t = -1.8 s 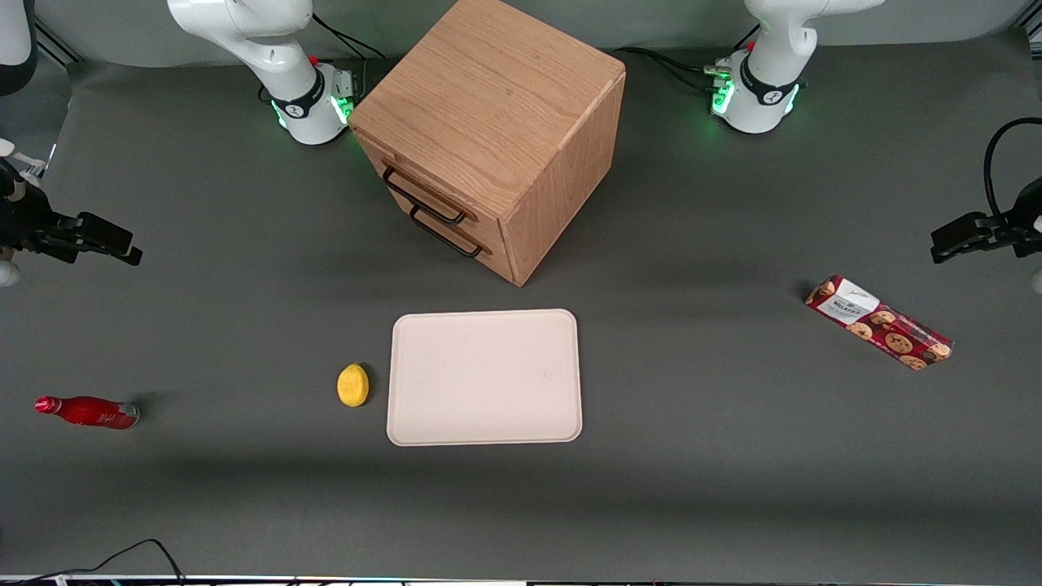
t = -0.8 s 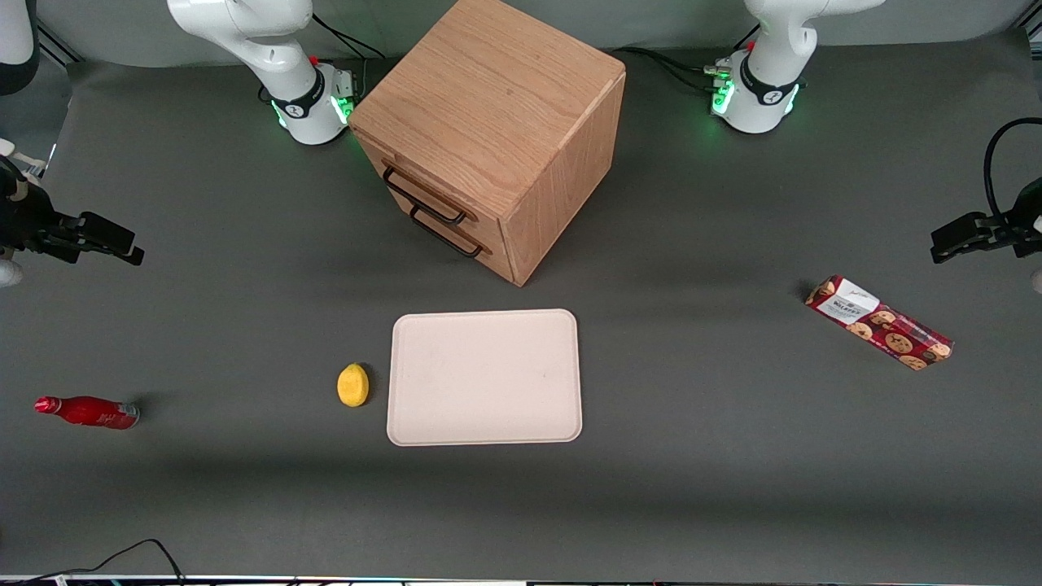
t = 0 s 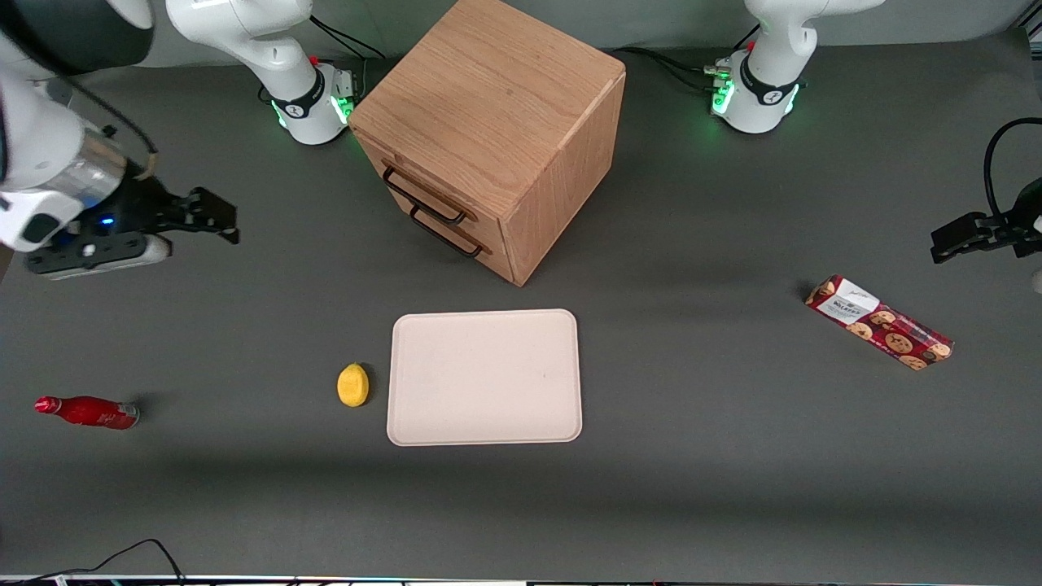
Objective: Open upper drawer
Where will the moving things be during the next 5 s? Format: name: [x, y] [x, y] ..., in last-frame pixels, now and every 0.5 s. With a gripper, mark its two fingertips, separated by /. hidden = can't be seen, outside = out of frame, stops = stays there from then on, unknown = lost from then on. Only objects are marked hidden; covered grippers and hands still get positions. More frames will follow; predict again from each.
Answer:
gripper: [174, 250]/[236, 238] [256, 226]/[315, 204] [293, 221]/[349, 196] [348, 201]/[401, 170] [367, 209]/[415, 175] [376, 229]/[416, 190] [384, 237]/[417, 194] [389, 242]/[420, 200] stops

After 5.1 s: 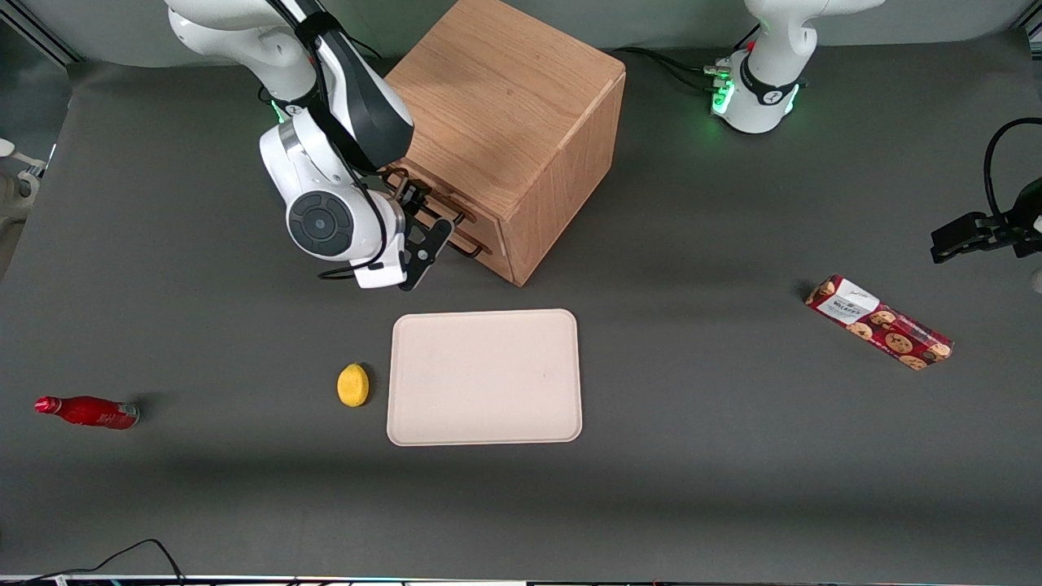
wooden upper drawer with black handle: [474, 146] [470, 152] [462, 161] [453, 172] [445, 183] [434, 196] [422, 210] [411, 224] [400, 237] stops
gripper: [394, 243]/[422, 202] [396, 250]/[420, 207] [387, 263]/[411, 220] [382, 277]/[404, 233] [373, 291]/[395, 247] [362, 305]/[383, 260] [350, 321]/[370, 275] [335, 338]/[354, 291] [321, 350]/[340, 303] [315, 355]/[334, 308] [309, 357]/[329, 309]

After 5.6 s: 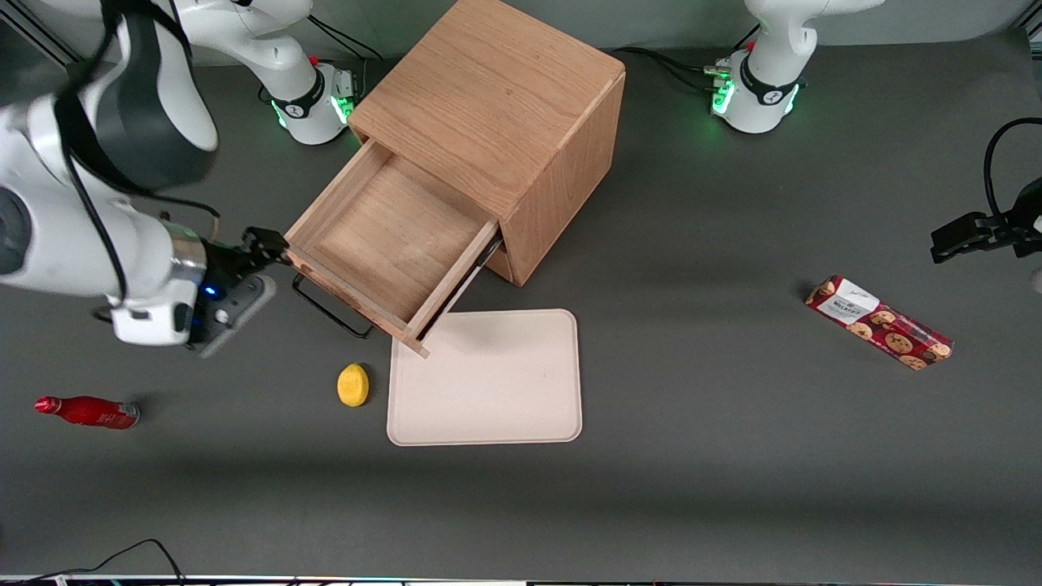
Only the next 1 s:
gripper: [247, 305]/[289, 263] [175, 245]/[233, 224] [120, 236]/[180, 224]

